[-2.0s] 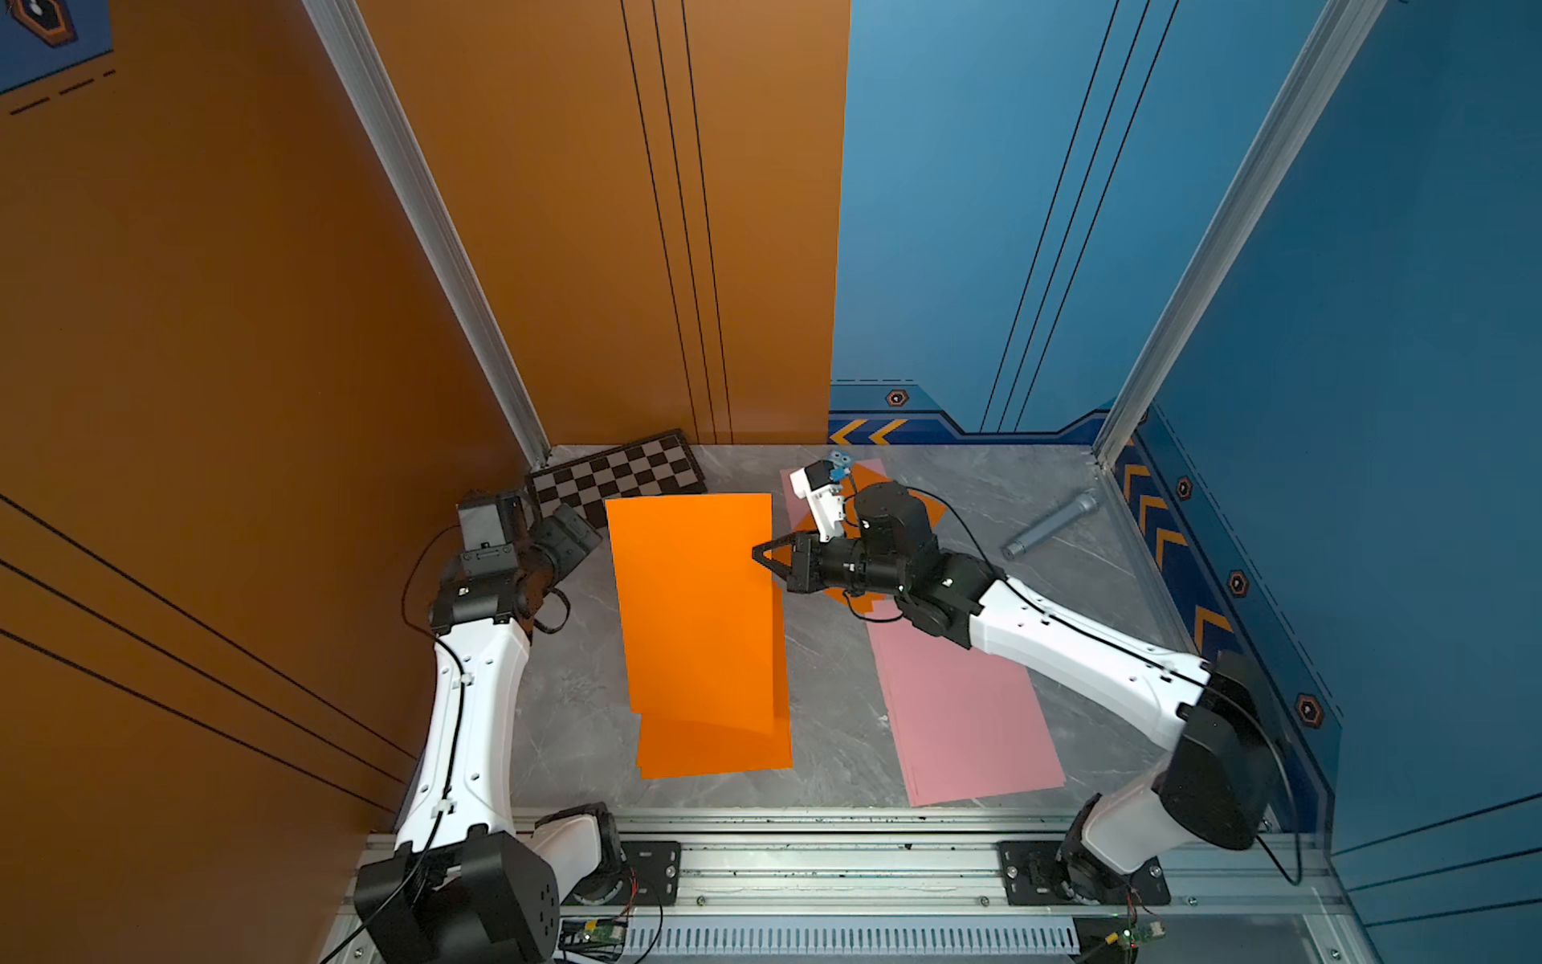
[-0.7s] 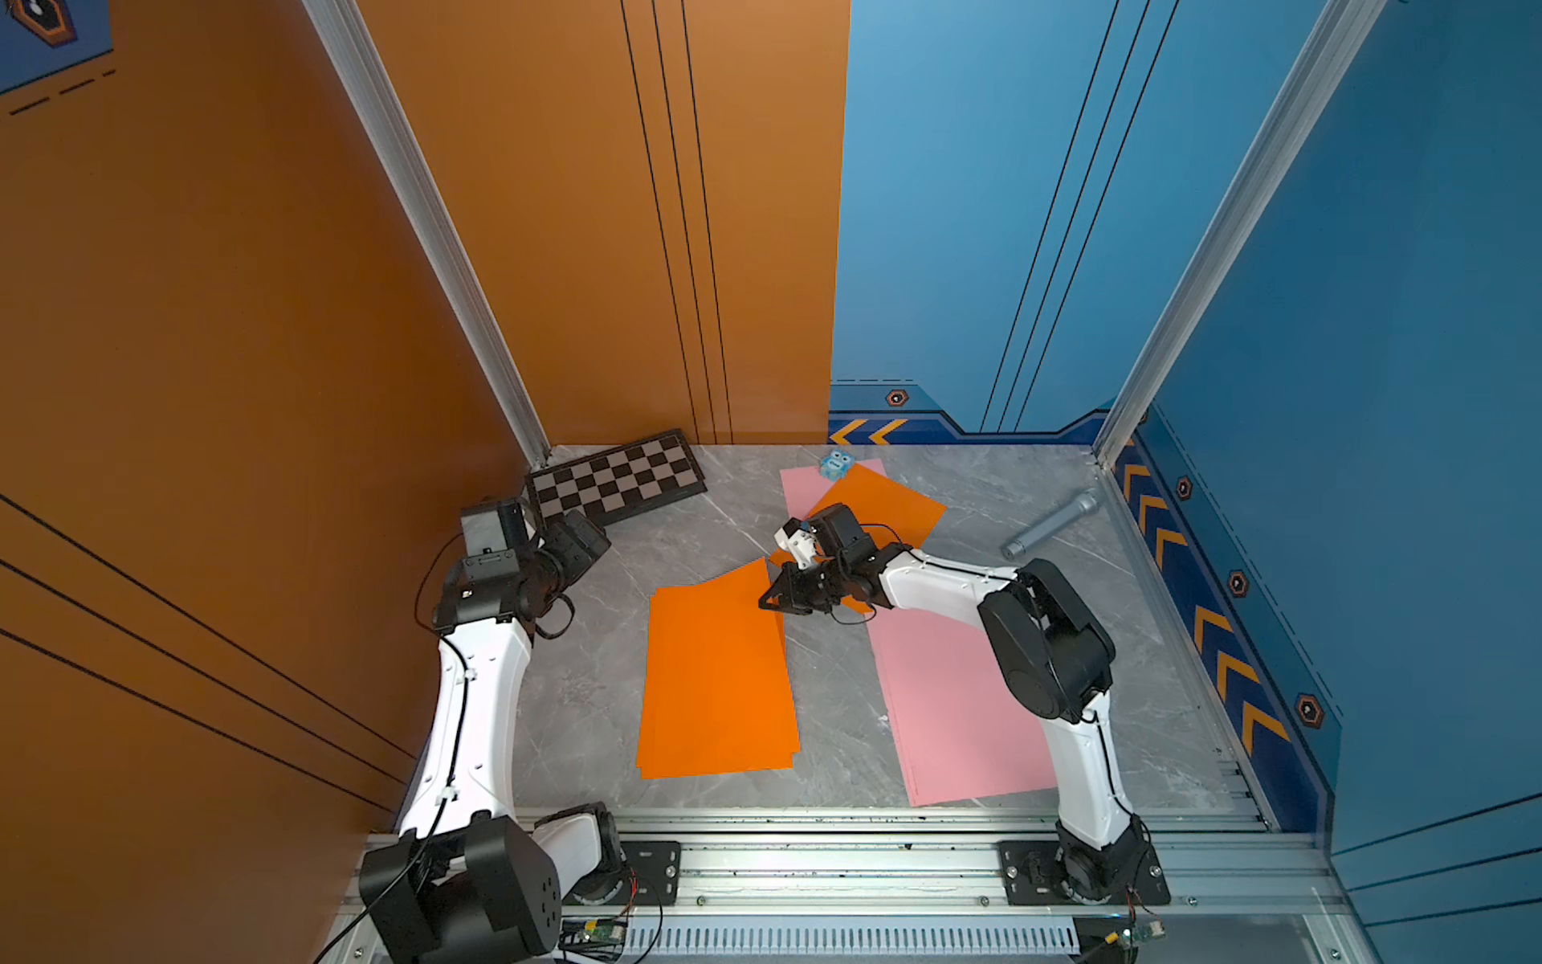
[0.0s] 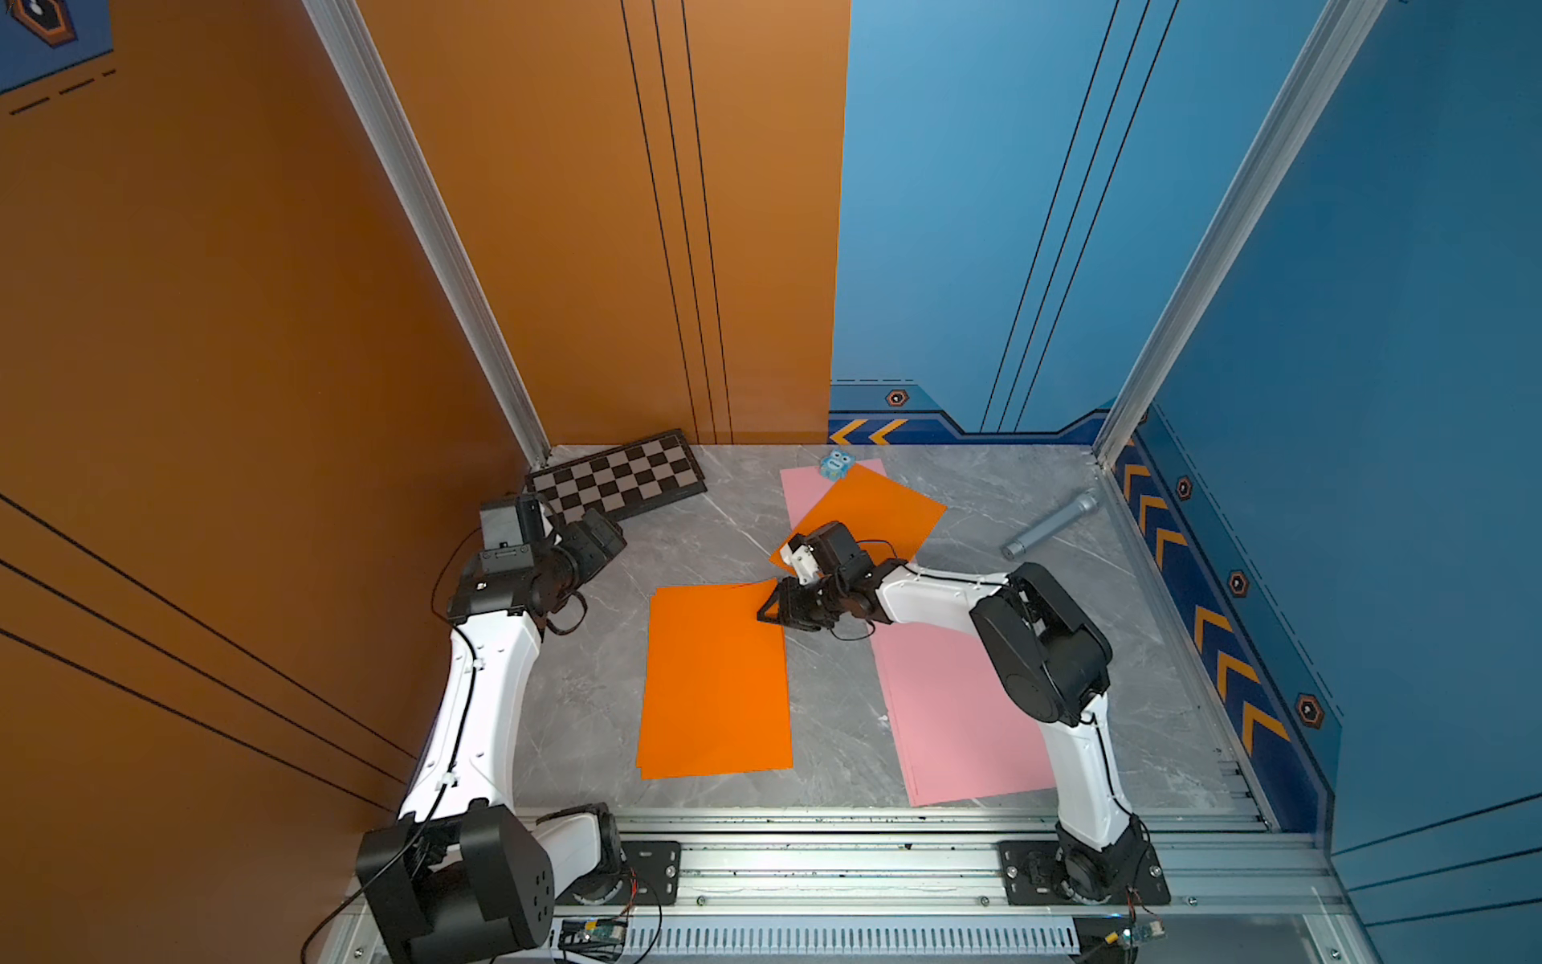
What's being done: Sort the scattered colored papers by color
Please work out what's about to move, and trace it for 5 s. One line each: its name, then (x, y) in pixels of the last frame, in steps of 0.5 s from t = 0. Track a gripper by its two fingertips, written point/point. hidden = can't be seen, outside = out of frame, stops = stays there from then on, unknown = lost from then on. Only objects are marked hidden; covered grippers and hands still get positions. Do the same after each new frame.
orange paper sheet: (858, 535) (858, 535) (858, 535) (858, 535) (858, 535) (861, 530) (865, 523) (861, 521) (864, 509) (870, 469) (881, 426)
robot's left gripper: (576, 572)/(620, 529) (673, 529)/(720, 505) (785, 484)/(824, 479) (810, 479)/(845, 475) (808, 498)/(845, 490) (812, 504)/(847, 493) (833, 518)/(861, 503) (836, 512)/(846, 505) (842, 485)/(850, 480) (850, 468)/(857, 464) (863, 407)/(870, 405)
robot's right gripper: (759, 616)/(773, 620) (792, 558)/(834, 570) (892, 522)/(931, 550) (894, 526)/(931, 555) (890, 519)/(926, 549) (878, 511)/(912, 542) (872, 506)/(902, 538) (875, 503)/(902, 536) (898, 508)/(925, 543) (906, 495)/(923, 534) (921, 461)/(922, 497)

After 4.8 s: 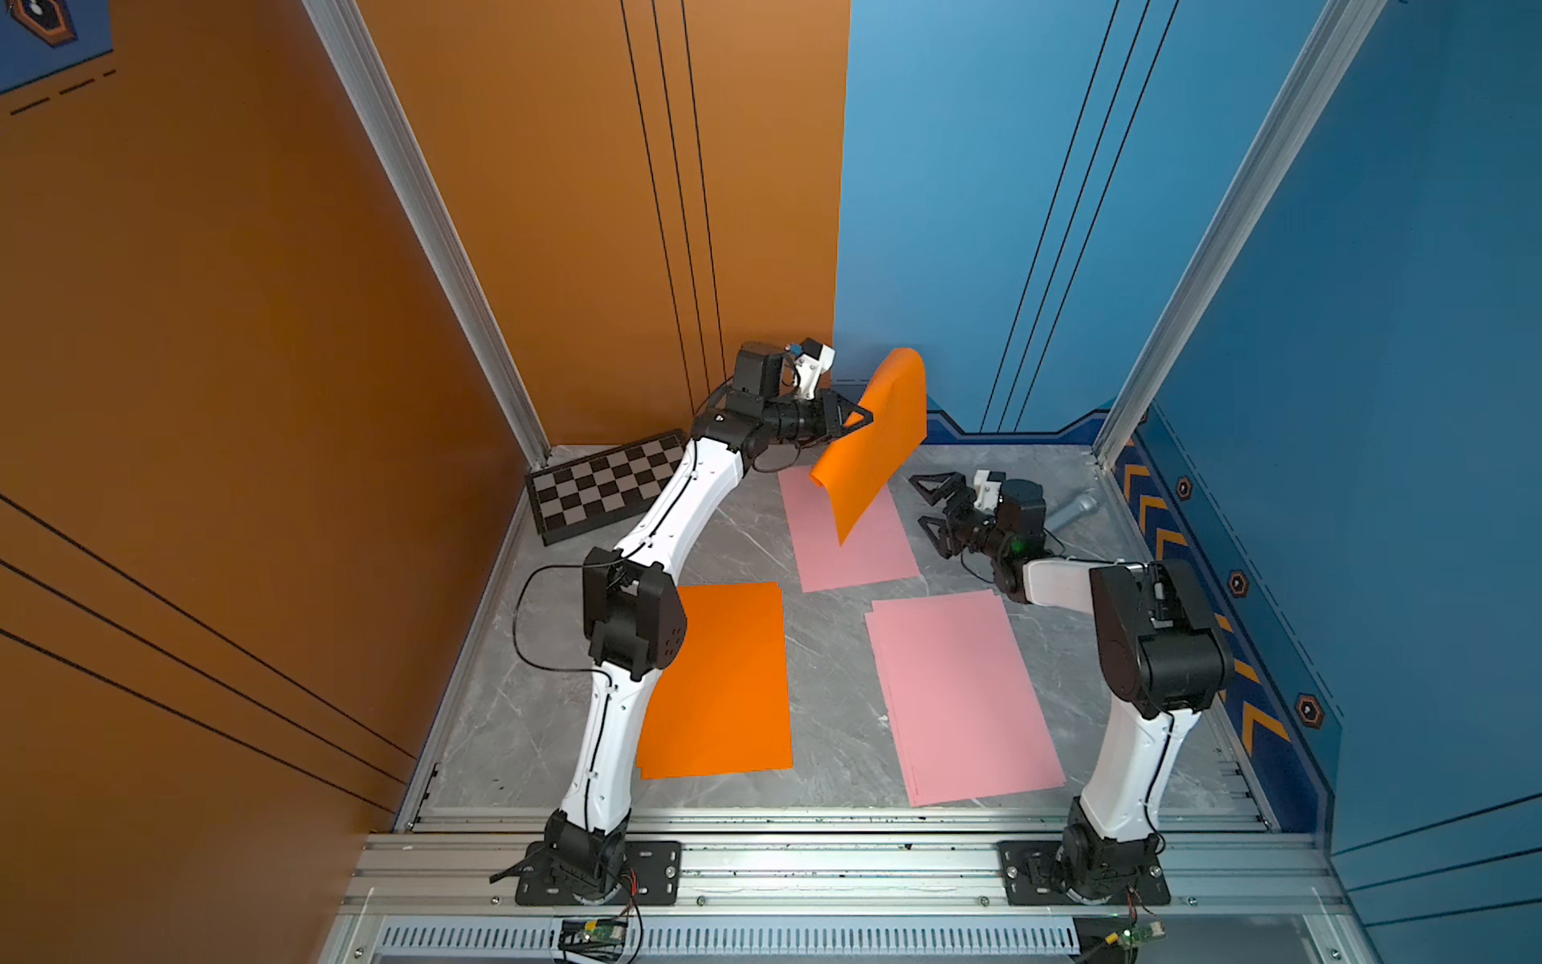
orange paper sheet: (875, 441) (891, 402) (901, 394) (899, 429) (893, 475) (922, 540) (888, 568) (815, 592) (738, 617) (714, 647) (716, 665)
robot's left gripper: (866, 420)/(872, 417) (857, 389)/(864, 387) (864, 376)/(869, 374) (855, 380)/(861, 375) (802, 469)/(825, 445) (773, 530)/(813, 513) (685, 563)/(744, 550) (594, 589)/(652, 553) (579, 588)/(635, 550) (595, 594)/(649, 558) (603, 592)/(656, 557)
robot's right gripper: (912, 479)/(920, 518) (937, 427)/(927, 452) (936, 414)/(923, 433) (918, 418)/(916, 422) (913, 458)/(913, 459) (941, 506)/(942, 507) (898, 542)/(900, 542) (768, 576)/(770, 576) (738, 612)/(739, 612) (746, 644)/(747, 645) (747, 663)/(750, 664)

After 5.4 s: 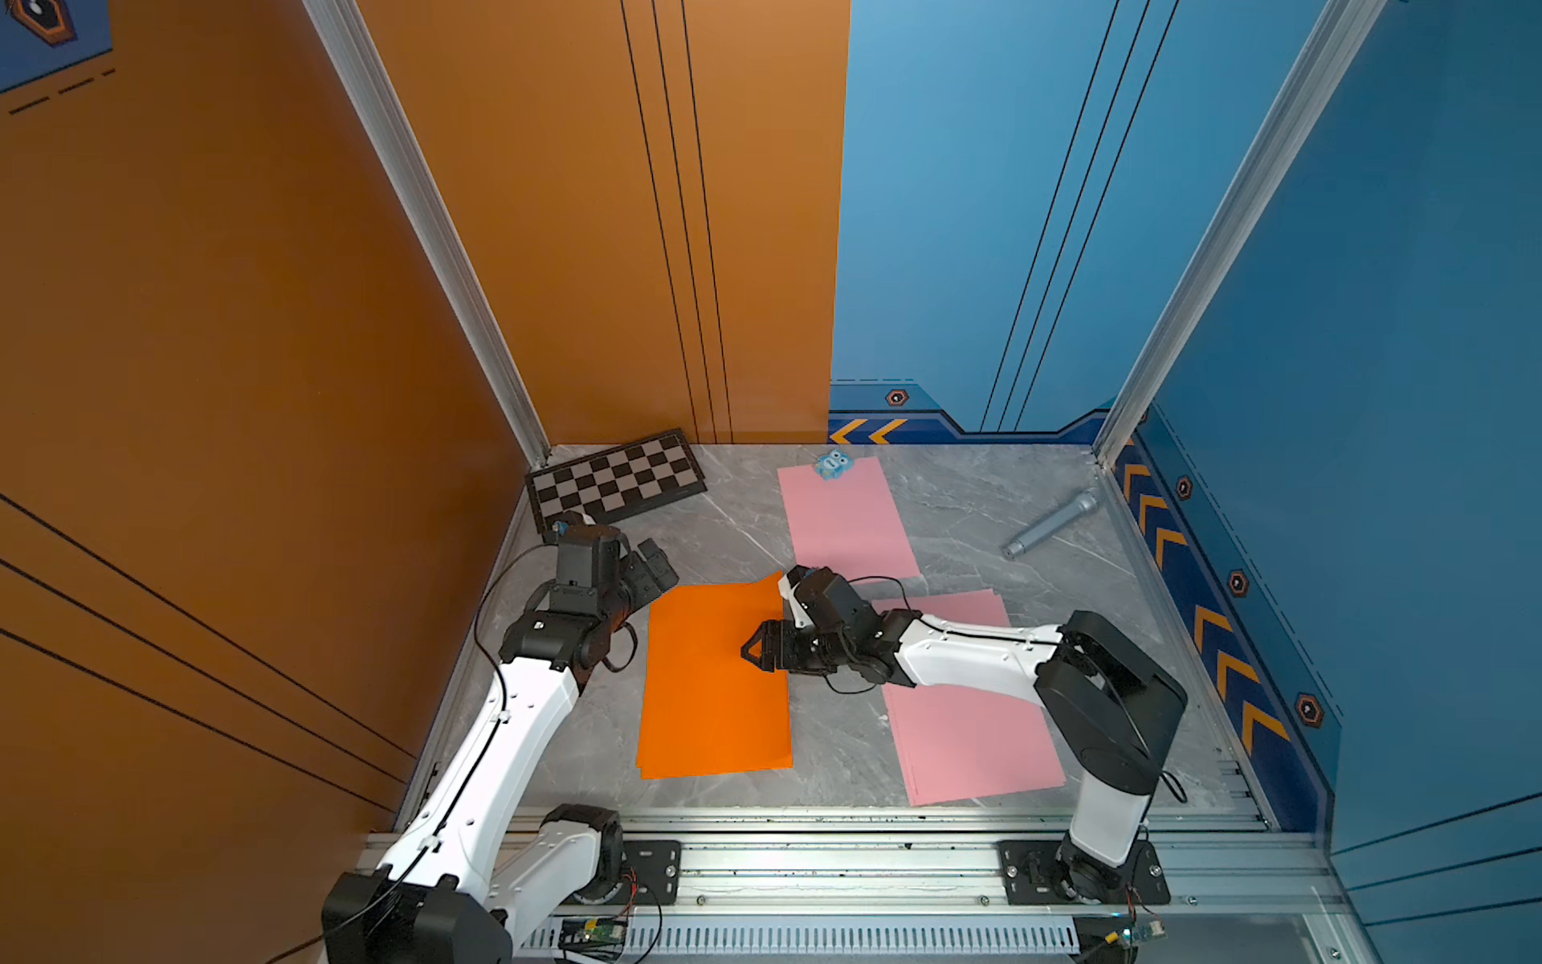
robot's left gripper: (610, 590)/(663, 556) (650, 568)/(702, 541) (742, 528)/(786, 506) (779, 525)/(813, 497) (788, 520)/(818, 489) (795, 523)/(823, 492) (795, 532)/(822, 501) (794, 538)/(822, 507) stops
robot's right gripper: (743, 652)/(778, 657) (796, 636)/(842, 636) (875, 521)/(923, 536) (878, 494)/(915, 514) (865, 489)/(899, 509) (852, 492)/(882, 514) (858, 509)/(879, 526) (851, 504)/(879, 530) (862, 501)/(880, 523) (881, 516)/(882, 517) (886, 496)/(887, 497)

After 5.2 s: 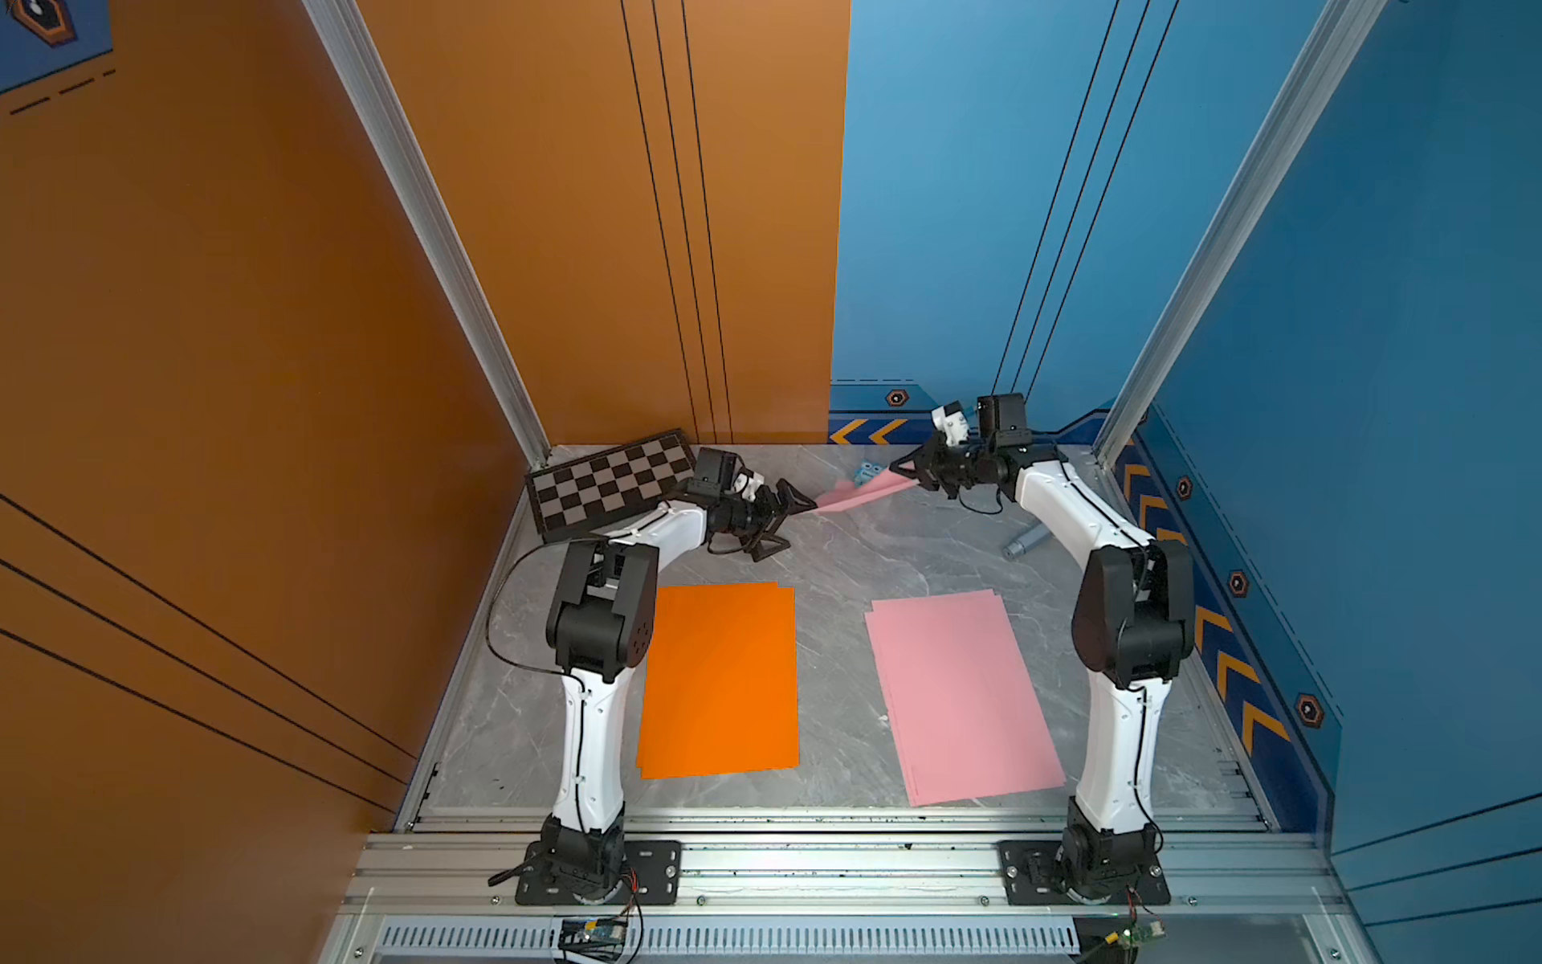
pink paper sheet: (863, 492) (865, 453) (901, 487) (904, 504) (905, 520) (904, 530) (900, 532) (907, 516) (940, 512) (970, 593) (960, 669)
robot's left gripper: (790, 543)/(815, 507) (796, 539)/(813, 498) (789, 483)/(784, 445) (839, 490)/(833, 457) (863, 488)/(855, 453) (864, 480)/(858, 455) (859, 474)/(858, 468) (865, 484)/(865, 484) (952, 526)/(953, 527) (953, 557)/(954, 558) (922, 626)/(923, 626)
robot's right gripper: (891, 467)/(892, 467) (894, 432)/(895, 433) (911, 476)/(912, 476) (927, 449)/(928, 449) (937, 485)/(938, 485) (944, 510)/(945, 510) (949, 523)/(950, 524) (968, 529)/(987, 544) (1050, 529)/(1084, 562) (1108, 523)/(1141, 567) (1098, 539)/(1130, 583)

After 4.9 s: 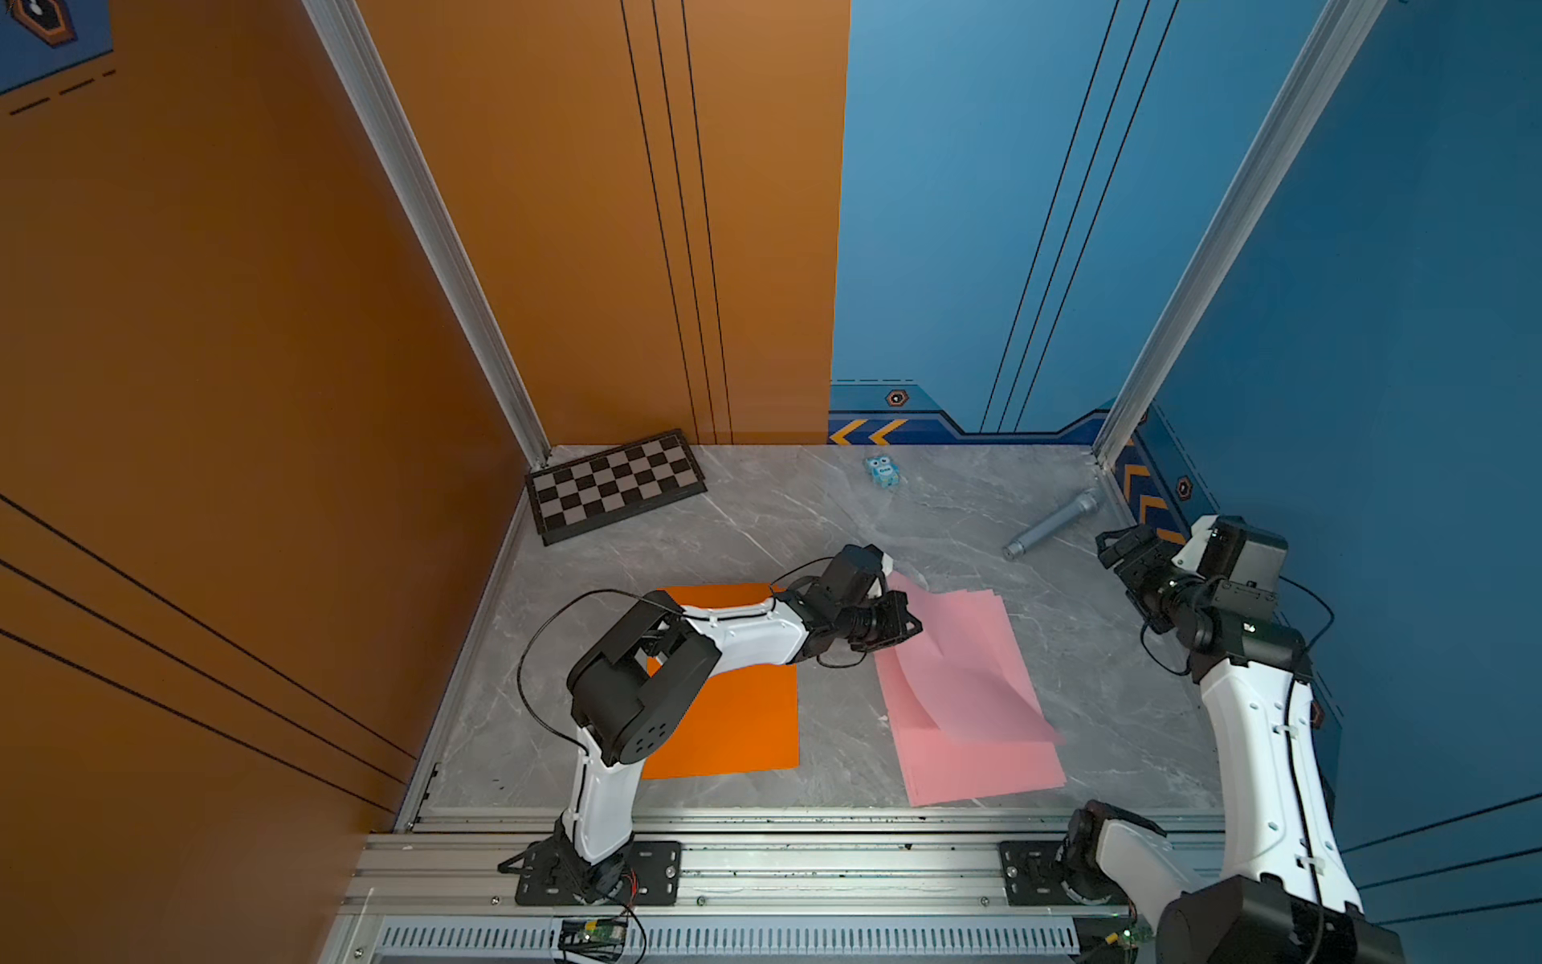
robot's left gripper: (921, 627)/(921, 627) (924, 633)/(925, 633) (923, 643)/(923, 642) (905, 649)/(945, 634) (844, 643)/(901, 638) (729, 566)/(793, 565) (567, 588)/(628, 569) (575, 598)/(632, 586) (594, 584)/(652, 577) stops
robot's right gripper: (1101, 536)/(1133, 581) (1084, 551)/(1115, 594) (1069, 555)/(1101, 596) (1066, 561)/(1098, 602) (1056, 570)/(1090, 610) (1033, 581)/(1081, 621) (1029, 588)/(1089, 614) (1035, 593)/(1097, 615) (1020, 592)/(1080, 607) (1013, 569)/(1075, 582) (1011, 570)/(1072, 582)

